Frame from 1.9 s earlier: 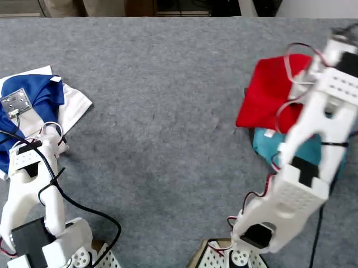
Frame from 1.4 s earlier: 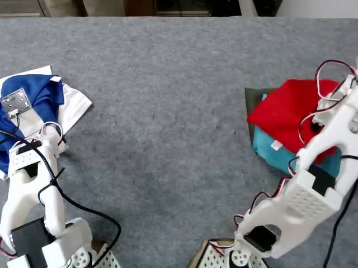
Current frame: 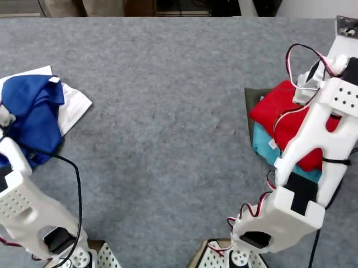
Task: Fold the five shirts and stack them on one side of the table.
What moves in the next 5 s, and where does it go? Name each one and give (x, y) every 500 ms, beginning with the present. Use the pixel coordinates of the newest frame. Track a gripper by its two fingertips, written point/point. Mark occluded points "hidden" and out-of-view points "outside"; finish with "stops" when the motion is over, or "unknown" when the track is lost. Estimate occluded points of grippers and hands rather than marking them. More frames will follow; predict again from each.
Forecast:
blue shirt: (28, 121) (51, 129) (74, 137) (95, 145) (96, 145) (96, 145) (98, 144) (132, 146) (141, 145) stops
left gripper: (10, 131)/(4, 135) (68, 126)/(62, 130) (125, 122)/(120, 124) (150, 112)/(126, 114) outside outside outside outside outside outside outside
right gripper: (307, 100)/(327, 109) (306, 101)/(327, 110) (306, 102)/(327, 111) (280, 99)/(303, 103) (158, 122)/(179, 112) (121, 158)/(140, 143) (133, 143)/(142, 137) (180, 144)/(187, 141) (157, 162)/(168, 154) (115, 184)/(130, 167) (113, 190)/(121, 181)

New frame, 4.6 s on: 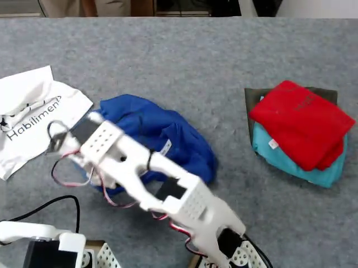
blue shirt: (142, 143) (142, 143) (143, 143) (135, 142) (126, 142) (140, 142) (144, 142) (145, 143) (146, 148) (157, 169) (161, 176)
left gripper: outside outside outside outside outside (23, 175)/(4, 189) (71, 148)/(57, 158) (51, 156)/(35, 168) (33, 165)/(18, 178) (31, 166)/(16, 180) (55, 155)/(37, 170)
right gripper: (106, 188)/(122, 170) (114, 191)/(121, 183) (96, 165)/(102, 160) (127, 126)/(133, 121) (157, 86)/(164, 83) (207, 116)/(215, 114) (207, 121)/(223, 118) (146, 147)/(164, 135) (144, 162)/(154, 155) (175, 190)/(182, 185) (206, 187)/(220, 176)

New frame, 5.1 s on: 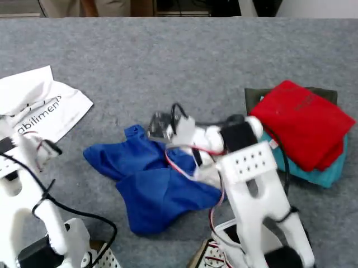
blue shirt: (161, 176) (161, 176) (161, 176) (152, 163) (142, 132) (143, 108) (141, 105) (146, 116) (162, 114) (168, 114) (168, 114)
left gripper: (61, 152)/(42, 167) (88, 142)/(73, 160) (100, 149)/(90, 162) (83, 149)/(77, 155) (57, 141)/(53, 145) outside outside (44, 132)/(31, 142) (97, 111)/(84, 122) (118, 100)/(104, 114) (118, 96)/(105, 114)
right gripper: (211, 184)/(228, 172) (192, 162)/(211, 151) (186, 159)/(200, 152) (180, 132)/(187, 129) (164, 81)/(170, 77) (143, 52)/(149, 47) (145, 65)/(152, 61) (179, 94)/(186, 90) (219, 99)/(226, 96) (233, 100)/(240, 99) (232, 100)/(238, 99)

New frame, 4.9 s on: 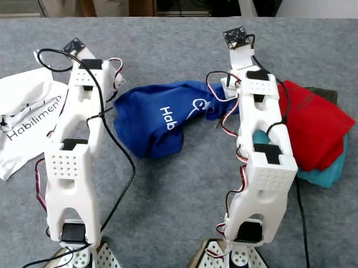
blue shirt: (168, 114) (168, 114) (168, 114) (168, 115) (164, 114) (143, 105) (112, 108) (111, 108) (117, 112) (130, 122) (144, 132)
left gripper: (117, 96)/(103, 114) (122, 94)/(110, 111) (123, 98)/(113, 111) (121, 101)/(114, 109) (111, 94)/(106, 99) (62, 65)/(58, 69) (13, 90)/(9, 94) (11, 107)/(6, 111) (17, 110)/(12, 114) (29, 114)/(24, 120) (43, 120)/(36, 127)
right gripper: (232, 100)/(238, 99) (232, 100)/(238, 99) (232, 100)/(238, 99) (229, 100)/(236, 99) (228, 97)/(237, 95) (217, 90)/(233, 86) (166, 120)/(185, 109) (157, 147)/(174, 135) (181, 159)/(189, 153) (209, 178)/(217, 174) (236, 200)/(247, 197)

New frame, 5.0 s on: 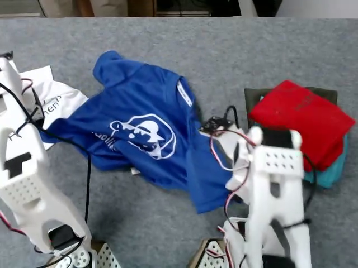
blue shirt: (144, 132) (148, 134) (148, 134) (146, 136) (150, 144) (163, 161) (164, 165) stops
left gripper: (43, 120)/(36, 127) (48, 149)/(40, 155) (55, 157)/(46, 165) (56, 158)/(47, 166) (56, 162)/(46, 170) (53, 171)/(43, 178) (55, 174)/(46, 180) (57, 175)/(50, 180) (73, 172)/(67, 176) (77, 171)/(71, 175) (77, 171)/(71, 175)
right gripper: (236, 200)/(247, 197) (257, 183)/(277, 184) (182, 117)/(201, 109) (185, 129)/(197, 124) (195, 149)/(202, 146) (214, 182)/(222, 179) (204, 157)/(217, 153) (187, 118)/(206, 112) (173, 110)/(191, 102) (167, 109)/(183, 101) (165, 111)/(177, 105)

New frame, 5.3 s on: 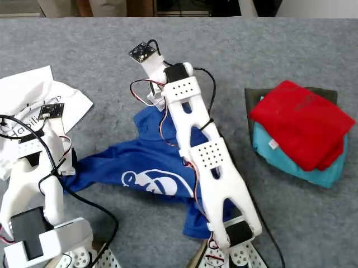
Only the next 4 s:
blue shirt: (163, 166) (163, 166) (163, 165) (147, 135) (145, 119) (154, 125) (150, 126) (150, 120) (182, 131)
left gripper: (77, 171)/(71, 175) (77, 171)/(71, 175) (76, 166)/(70, 171) (31, 135)/(26, 140) (3, 138)/(0, 145) (0, 177)/(0, 184) (0, 185)/(0, 191) (0, 183)/(0, 190) (0, 161)/(0, 167)
right gripper: (165, 113)/(173, 109) (165, 113)/(171, 109) (166, 104)/(172, 102) (198, 42)/(205, 39) (245, 3)/(257, 1) (280, 0)/(296, 0) (273, 0)/(289, 0) (285, 0)/(305, 0) (344, 0)/(357, 0)

